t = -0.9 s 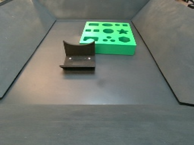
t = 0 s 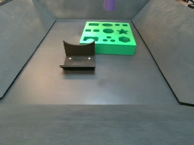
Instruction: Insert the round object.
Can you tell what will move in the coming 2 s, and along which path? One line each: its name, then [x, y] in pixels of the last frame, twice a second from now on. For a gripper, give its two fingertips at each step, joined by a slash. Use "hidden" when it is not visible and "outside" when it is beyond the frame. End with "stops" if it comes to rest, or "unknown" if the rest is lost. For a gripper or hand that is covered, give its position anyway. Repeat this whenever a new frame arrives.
purple cylinder: [110, 0] [111, 14] [111, 20] [109, 21] [108, 27]
robot gripper: outside [105, 19]/[119, 19] [105, 19]/[118, 19] [103, 20]/[116, 20] [102, 26]/[114, 26]

